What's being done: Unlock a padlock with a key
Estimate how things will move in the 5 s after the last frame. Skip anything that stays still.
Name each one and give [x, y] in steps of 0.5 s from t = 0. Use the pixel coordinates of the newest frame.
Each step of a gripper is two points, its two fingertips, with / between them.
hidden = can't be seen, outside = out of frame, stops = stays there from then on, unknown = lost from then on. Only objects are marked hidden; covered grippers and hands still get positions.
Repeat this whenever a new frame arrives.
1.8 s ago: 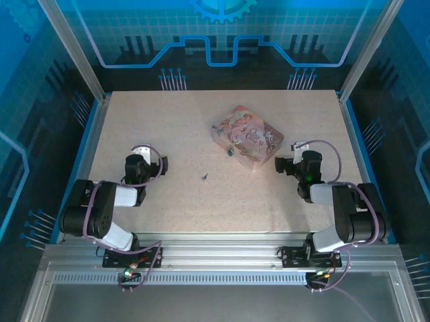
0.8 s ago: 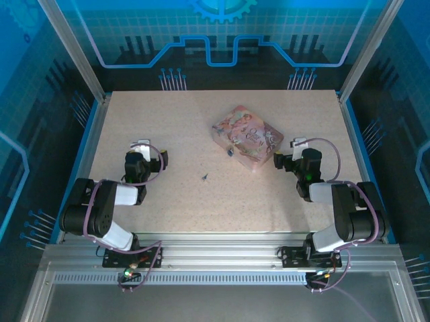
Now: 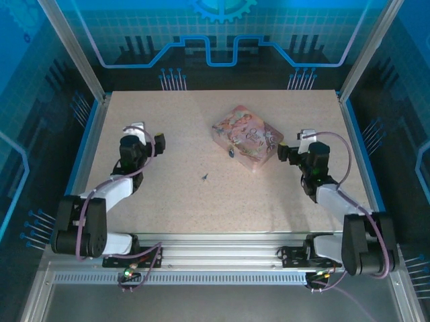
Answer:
pink illustrated tin box: [247, 138] [247, 138] [249, 139] [250, 140] [251, 141] [251, 142] [248, 142] [234, 142] [227, 142] stops
small blue padlock: [230, 152] [230, 152] [233, 155] [236, 157] [238, 159] [241, 160] [240, 161] [230, 162] [225, 163] stops
robot's left gripper: [131, 135]/[155, 132] [166, 110]/[183, 106] [203, 111]/[218, 108] [213, 122]/[226, 120] [219, 135]/[231, 134] [221, 127]/[234, 127] [216, 135]/[228, 135] [198, 142]/[209, 141] [193, 144]/[207, 142] [180, 140]/[199, 138] [162, 143]/[178, 133]
robot's right gripper: [284, 141]/[308, 142] [294, 136]/[312, 148] [285, 147]/[301, 159] [279, 155]/[295, 167] [275, 148]/[290, 160] [274, 141]/[287, 152] [265, 140]/[277, 147] [245, 135]/[259, 140] [241, 133]/[256, 138] [248, 131]/[267, 136] [245, 138]/[262, 140]

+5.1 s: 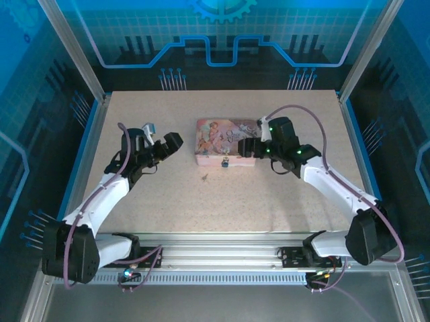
small metal keys: [205, 177] [205, 177] hidden hidden hidden hidden [237, 153] stops
robot's left gripper: [162, 147]/[179, 137] [159, 178]/[173, 170] [154, 190]/[167, 180] [155, 192]/[167, 182] [156, 193]/[169, 183] [170, 177]/[184, 168] [196, 146]/[208, 145] [225, 141]/[233, 145] [231, 146]/[239, 153] [237, 149]/[240, 153] [236, 151]/[238, 153]
robot's right gripper: [240, 143]/[257, 143] [212, 178]/[224, 176] [197, 178]/[206, 176] [200, 179]/[205, 177] [205, 179]/[205, 179] [214, 161]/[215, 161] [239, 144]/[239, 144] [240, 149]/[240, 149] stops

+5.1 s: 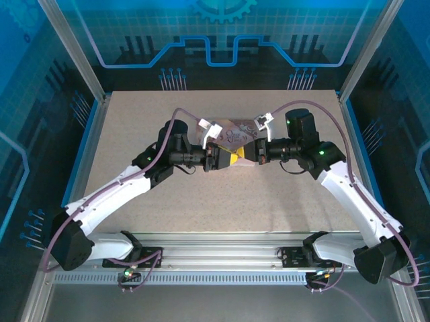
small metal keys: [237, 156] [239, 157] [240, 159] [241, 159] [241, 160] [241, 162] stops
robot's left gripper: [235, 151]/[237, 153] [234, 153]/[234, 153] [231, 149]/[237, 156] [240, 152]/[245, 157] [241, 155]/[242, 157] [238, 155]/[238, 155] [236, 157]/[236, 157] [237, 157]/[237, 157] [238, 159]/[238, 159] [238, 160]/[238, 161] [229, 153]/[232, 157]
robot's right gripper: [238, 149]/[239, 149] [240, 151]/[240, 151] [241, 153]/[241, 153] [241, 154]/[241, 154] [242, 153]/[242, 153] [242, 154]/[242, 154] [241, 158]/[244, 158] [241, 157]/[245, 155] [241, 158]/[242, 156] stops

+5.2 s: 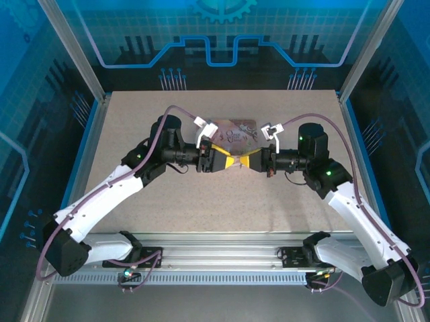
robot's left gripper: [229, 150]/[234, 156] [233, 148]/[236, 153] [236, 152]/[236, 153] [235, 155]/[235, 155] [235, 160]/[235, 160] [236, 161]/[236, 161] [236, 161]/[236, 162] [224, 149]/[235, 157] [209, 159]/[227, 163] [212, 164]/[231, 168] [213, 167]/[232, 169]
robot's right gripper: [241, 157]/[241, 157] [241, 155]/[241, 155] [242, 152]/[242, 152] [244, 156]/[248, 153] [243, 158]/[245, 156] [240, 162]/[241, 160] [241, 163]/[241, 163] [244, 161]/[244, 161] [258, 150]/[258, 150] [261, 131]/[261, 131] [252, 103]/[252, 103]

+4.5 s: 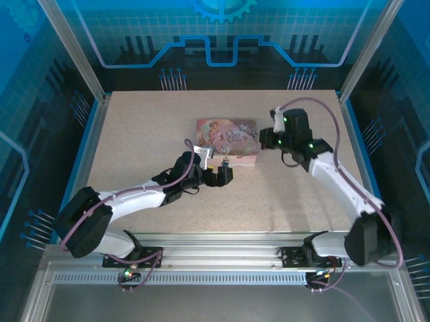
robot's left gripper: [212, 164]/[231, 168] [213, 166]/[232, 169] [220, 162]/[239, 167] [226, 162]/[244, 167] [230, 161]/[241, 164] [227, 159]/[239, 161] [224, 158]/[237, 159] [228, 162]/[236, 163] [229, 162]/[240, 163] [230, 162]/[240, 163] [235, 162]/[243, 163]
robot's right gripper: [261, 132]/[261, 132] [252, 103]/[252, 103] [251, 106]/[251, 106] [250, 112]/[250, 113] stops

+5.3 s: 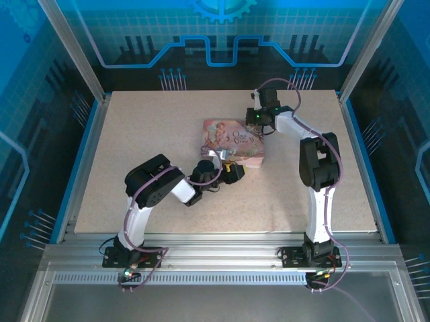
robot's left gripper: [236, 162]/[245, 163] [238, 162]/[243, 162] [234, 161]/[239, 161] [231, 161]/[236, 161] [229, 160]/[231, 160] [227, 161]/[228, 161] [228, 164]/[229, 164] [239, 167]/[241, 167] [243, 163]/[244, 163] [242, 162]/[244, 161] [241, 160]/[243, 159]
robot's right gripper: [249, 115]/[249, 115] [249, 115]/[249, 115] [249, 117]/[250, 117] [249, 117]/[249, 117] [249, 118]/[249, 118] [249, 117]/[250, 117] [256, 116]/[256, 116] [263, 135]/[263, 135] [269, 153]/[269, 153] [275, 163]/[275, 164] [273, 168]/[273, 168]

